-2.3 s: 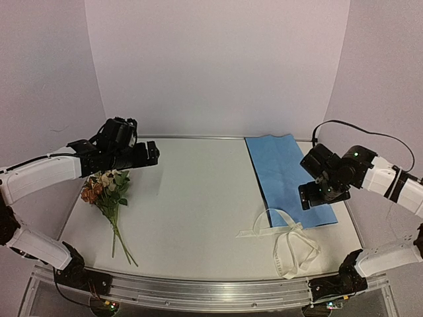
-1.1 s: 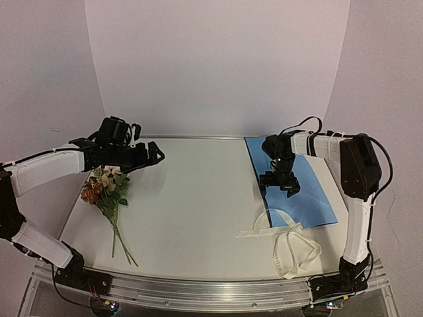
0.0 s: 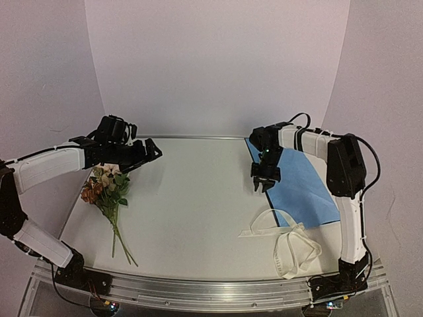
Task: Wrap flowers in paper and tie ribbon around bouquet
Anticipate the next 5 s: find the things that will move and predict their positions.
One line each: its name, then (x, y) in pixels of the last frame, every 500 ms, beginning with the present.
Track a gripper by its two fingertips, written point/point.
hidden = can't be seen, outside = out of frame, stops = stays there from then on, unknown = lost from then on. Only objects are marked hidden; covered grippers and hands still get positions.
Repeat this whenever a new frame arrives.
blue wrapping paper: (291, 180) (291, 180) (291, 181) (283, 183) (266, 188) (249, 193) (231, 197) (231, 197) (222, 195) (212, 190) (203, 183)
cream printed ribbon: (289, 242) (289, 242) (288, 242) (286, 243) (280, 245) (274, 247) (268, 249) (268, 249) (263, 249) stops
robot's left gripper: (141, 164)/(161, 154) (144, 164)/(164, 153) (146, 164)/(166, 152) (155, 167)/(172, 153) (164, 177)/(178, 164) (175, 204)/(186, 197) (175, 216)/(185, 210) (179, 216)/(182, 213) (171, 199)/(171, 199) (158, 192)/(159, 192) (164, 166)/(165, 166)
robot's right gripper: (257, 190)/(264, 191) (291, 186)/(314, 193) (293, 186)/(312, 199) (275, 189)/(294, 203) (228, 196)/(251, 207) (210, 210)/(234, 219) (210, 209)/(234, 219) (210, 209)/(234, 219) (231, 210)/(255, 218) (245, 198)/(265, 207) (230, 181)/(233, 184)

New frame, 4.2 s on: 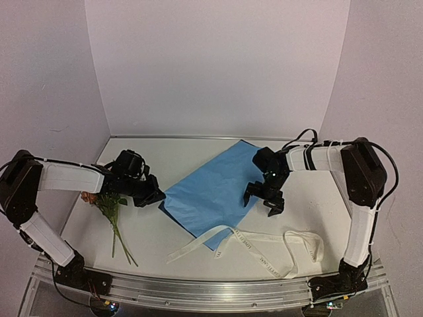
blue wrapping paper: (217, 193) (208, 187) (199, 180) (192, 175) (193, 174) (193, 174) (197, 176) (208, 180) (219, 185) (223, 187) (210, 186)
robot's left gripper: (164, 197)/(165, 197) (156, 187)/(156, 187) (188, 169)/(188, 169) (213, 202)/(213, 202) (214, 203)/(214, 203) (215, 202)/(215, 202) (214, 202)/(216, 202) (177, 184)/(191, 177) (174, 208)/(188, 201) (166, 190)/(180, 182) (158, 173)/(172, 166)
robot's right gripper: (245, 206)/(268, 215) (242, 192)/(254, 198) (222, 175)/(225, 179) (232, 176)/(244, 191) (234, 151)/(250, 169) (217, 174)/(236, 180) (224, 185)/(227, 185) (253, 200)/(253, 200) (274, 203)/(274, 203) (290, 198)/(291, 198) (279, 214)/(279, 214)

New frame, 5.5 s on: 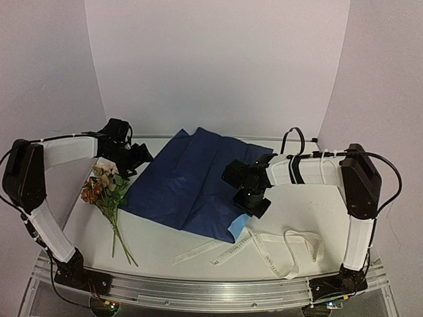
blue wrapping paper: (198, 184) (201, 184) (204, 184) (204, 185) (204, 184) (205, 184) (207, 187) (209, 190) (211, 193) stops
robot's left gripper: (136, 174)/(153, 161) (138, 204)/(154, 190) (141, 187)/(158, 178) (137, 178)/(155, 173) (138, 176)/(155, 172) (139, 176)/(156, 171) (145, 176)/(161, 170) (134, 167)/(155, 158) (100, 198)/(122, 186) (103, 221)/(123, 207) (111, 223)/(121, 216)
robot's right gripper: (250, 212)/(250, 212) (262, 225)/(262, 225) (242, 214)/(258, 225) (253, 203)/(273, 216) (250, 194)/(264, 205) (257, 197)/(259, 199) (267, 213)/(267, 213) (266, 211)/(281, 221) (266, 208)/(288, 217) (266, 210)/(289, 216) (263, 211)/(286, 217)

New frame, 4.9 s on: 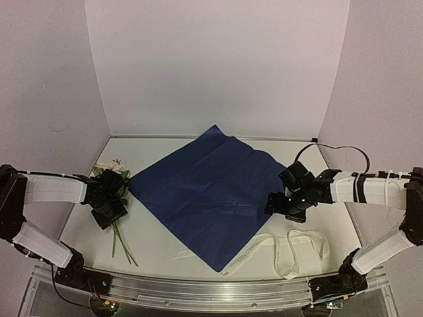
flower bouquet: (110, 196) (109, 187) (135, 157) (188, 138) (212, 147) (215, 158) stops
robot's left gripper: (109, 224)/(122, 215) (111, 212)/(113, 211) (136, 167)/(137, 166) (194, 155)/(196, 155) (212, 167)/(214, 167) (207, 173)/(224, 169) (162, 173)/(184, 163) (131, 203)/(150, 187) (137, 209)/(150, 193) (145, 204)/(151, 195) (148, 198)/(148, 198)
robot's right gripper: (265, 211)/(287, 217) (248, 207)/(265, 210) (251, 209)/(265, 212) (266, 206)/(282, 208) (272, 211)/(288, 212) (271, 212)/(289, 213) (255, 205)/(272, 205) stops

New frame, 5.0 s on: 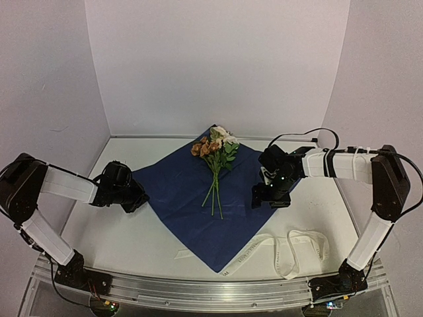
blue wrapping paper: (213, 193) (206, 202) (200, 210) (198, 211) (198, 211) (198, 211) (200, 211) stops
flower bouquet: (215, 158) (208, 165) (202, 172) stops
robot's left gripper: (148, 198)/(148, 198) (138, 203)/(138, 203) (128, 211)/(128, 211) (125, 213)/(127, 211) (126, 229)/(137, 216) (136, 237)/(145, 224) (144, 236)/(145, 234) (148, 227)/(148, 227) (148, 225)/(148, 225) (146, 224)/(146, 224) (136, 229)/(143, 220)
robot's right gripper: (253, 206)/(272, 207) (253, 211)/(270, 211) (232, 212)/(242, 211) (232, 220)/(241, 219) (232, 222)/(241, 221) (231, 223)/(245, 221) (226, 231)/(241, 220) (223, 263)/(228, 239) (218, 289)/(214, 263) (198, 281)/(194, 263) (192, 268)/(192, 268)

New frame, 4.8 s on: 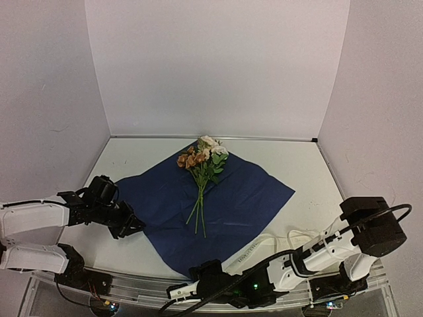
blue wrapping paper: (201, 209) (199, 206) (199, 201) (199, 197) (199, 195) stops
robot's left gripper: (142, 228)/(144, 225) (131, 211)/(141, 200) (135, 199)/(146, 191) (147, 197)/(157, 191) (155, 175)/(162, 168) (171, 187)/(176, 181) (169, 211)/(175, 206) (166, 207)/(173, 201) (150, 181)/(162, 175) (157, 200)/(163, 197) (158, 212)/(163, 210)
robot's right gripper: (191, 270)/(191, 269) (196, 237)/(196, 237) (197, 200)/(197, 200) (201, 186)/(201, 186) (205, 192)/(205, 192) (190, 203)/(190, 203) (182, 188)/(182, 188) (195, 182)/(196, 182) (191, 188)/(191, 188) (189, 188)/(189, 188) (189, 184)/(190, 183)

